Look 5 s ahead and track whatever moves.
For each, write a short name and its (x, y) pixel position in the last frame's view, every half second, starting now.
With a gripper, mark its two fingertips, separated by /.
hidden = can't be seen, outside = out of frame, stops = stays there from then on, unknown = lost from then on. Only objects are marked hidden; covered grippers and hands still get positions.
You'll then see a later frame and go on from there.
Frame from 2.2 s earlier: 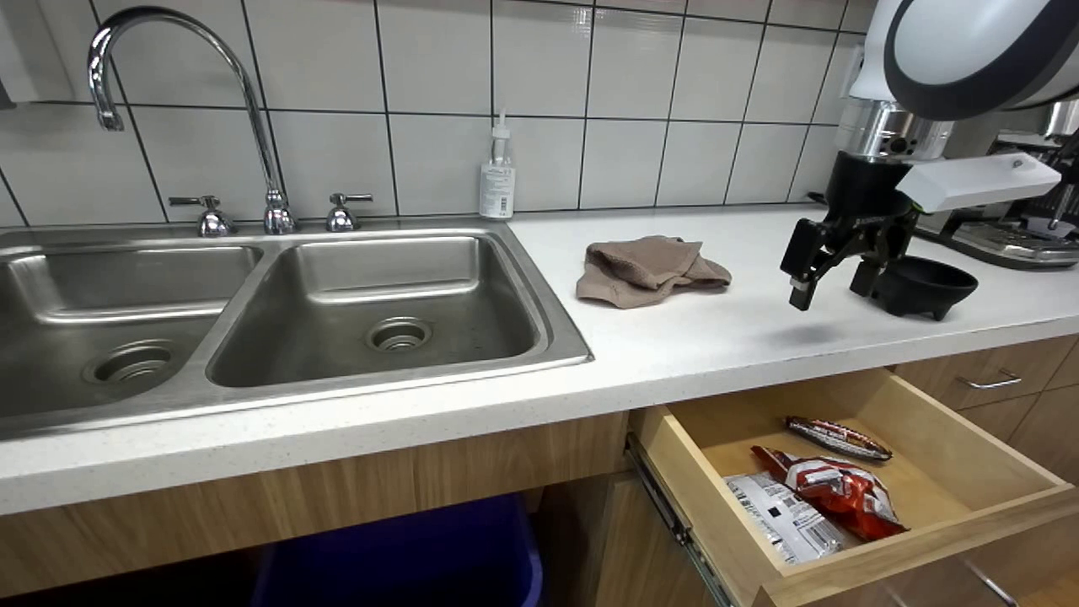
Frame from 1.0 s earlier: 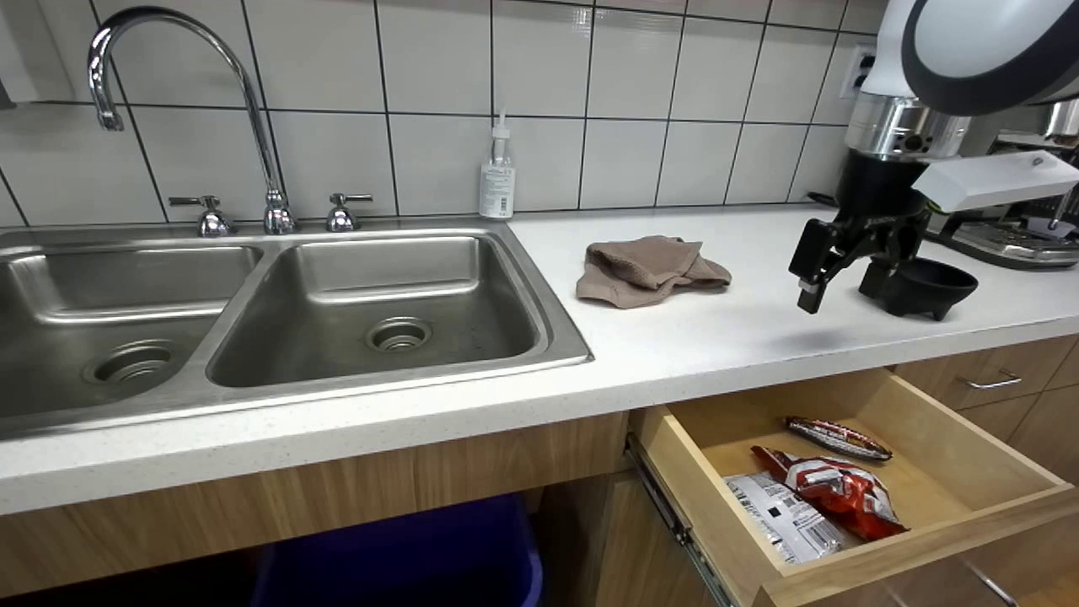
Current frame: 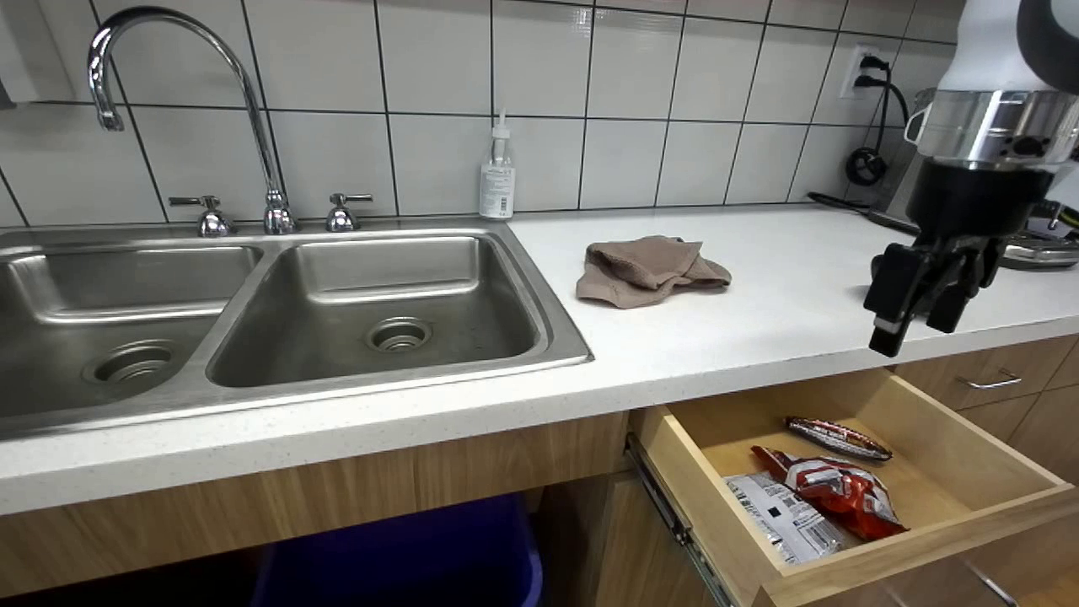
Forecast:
gripper: (934, 329)/(886, 353) (984, 373)/(942, 399) (1055, 414)/(1027, 442) outside/(1072, 464) outside/(1072, 466) outside outside outside outside outside outside

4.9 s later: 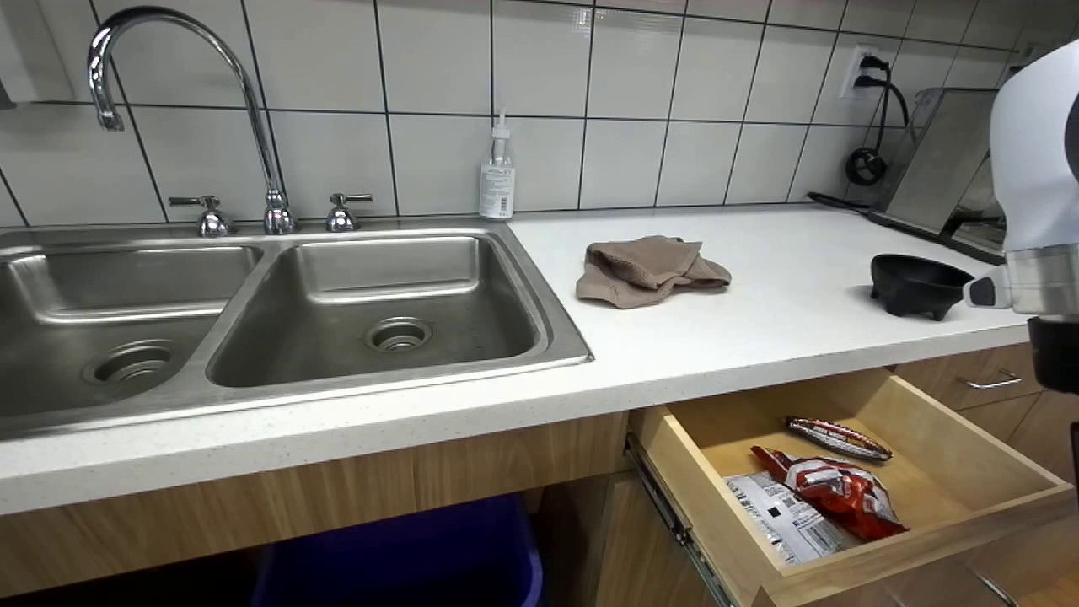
wooden drawer with metal handle: (848, 499) (848, 499) (848, 499) (848, 499) (847, 498) (843, 494) (838, 489) (831, 483) (820, 474) (804, 460) (793, 450)
red snack bag: (834, 492) (834, 492) (834, 492) (834, 492) (834, 491) (830, 487) (824, 480) (815, 472) (801, 459) (779, 437) (765, 423)
white snack packet: (782, 518) (782, 518) (782, 518) (782, 518) (781, 517) (777, 512) (772, 506) (764, 497) (752, 482) (732, 459) (718, 441)
brown wrapped candy bar: (838, 438) (838, 438) (838, 438) (838, 438) (837, 437) (833, 434) (828, 430) (821, 424) (808, 414) (788, 397) (775, 386)
gripper: outside outside/(1074, 574) outside/(1061, 595) (1073, 557)/(1021, 596) (1042, 561)/(986, 597) (1031, 554)/(975, 589) (1019, 545)/(964, 579) (1005, 533)/(950, 565) (980, 511)/(926, 540) (942, 482)/(890, 507) (917, 463)/(866, 487)

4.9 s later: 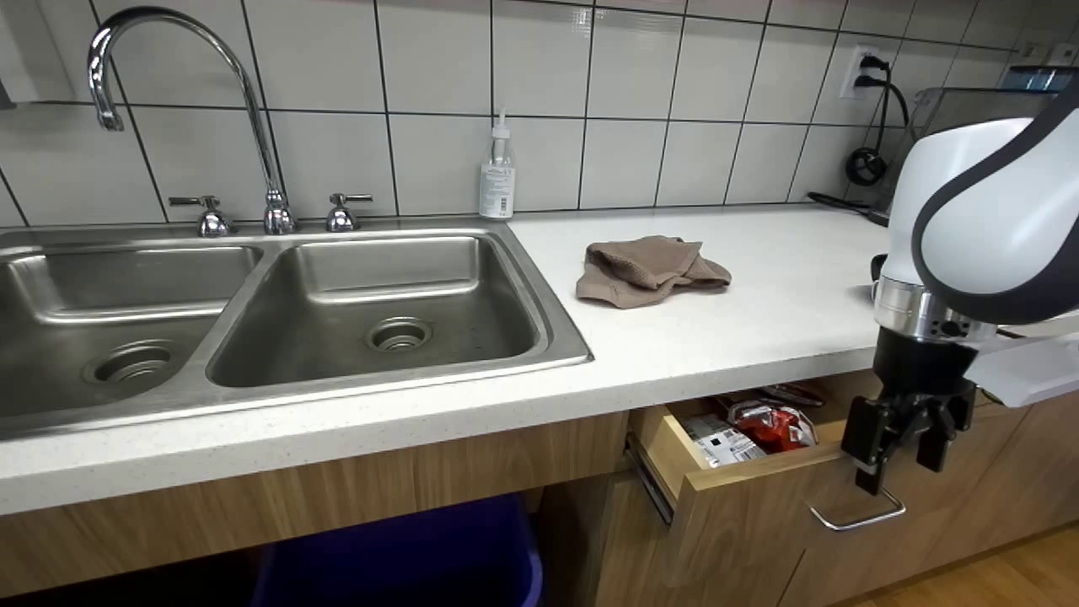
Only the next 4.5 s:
wooden drawer with metal handle: (794, 452) (785, 443) (776, 436) (769, 429) stops
red snack bag: (767, 425) (753, 409) (742, 398) hidden hidden hidden hidden hidden hidden hidden
white snack packet: (720, 443) (706, 425) (696, 413) hidden hidden hidden hidden hidden hidden hidden
gripper: (921, 467)/(870, 490) (896, 446)/(845, 468) (874, 429)/(824, 449) (854, 414)/(805, 432) (851, 409)/(803, 427) (870, 427)/(820, 445) (919, 454)/(863, 472) (952, 431)/(893, 449) (983, 380)/(922, 395) (989, 317)/(926, 329)

